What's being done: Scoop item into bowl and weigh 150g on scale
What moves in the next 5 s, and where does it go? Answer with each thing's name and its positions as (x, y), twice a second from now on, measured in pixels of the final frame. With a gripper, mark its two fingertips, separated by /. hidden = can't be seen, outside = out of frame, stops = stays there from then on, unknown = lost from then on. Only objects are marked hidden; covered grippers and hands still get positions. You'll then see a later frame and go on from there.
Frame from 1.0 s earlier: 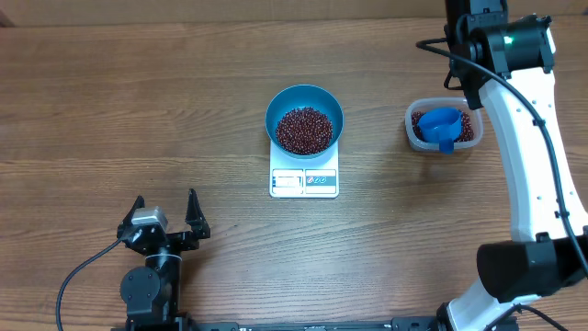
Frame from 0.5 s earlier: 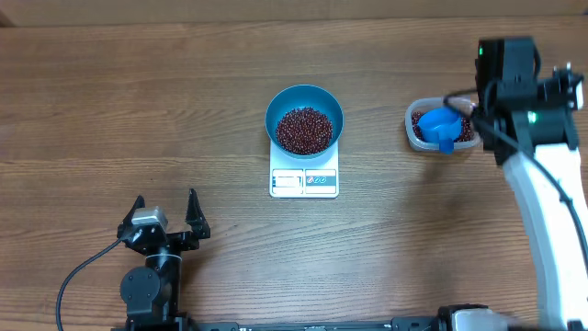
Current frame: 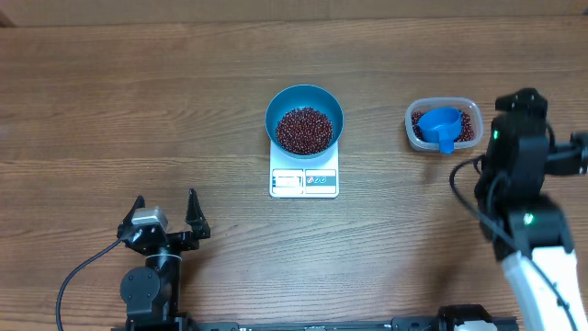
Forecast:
robot's right gripper: (528, 100)/(524, 149) (514, 164)/(505, 194) (506, 183)/(501, 210) (505, 181)/(521, 210) (497, 174)/(526, 200) (444, 178)/(494, 185) (435, 181)/(487, 184) (426, 185)/(478, 182) (424, 186)/(476, 181) (423, 186)/(474, 182) (419, 189)/(469, 184)

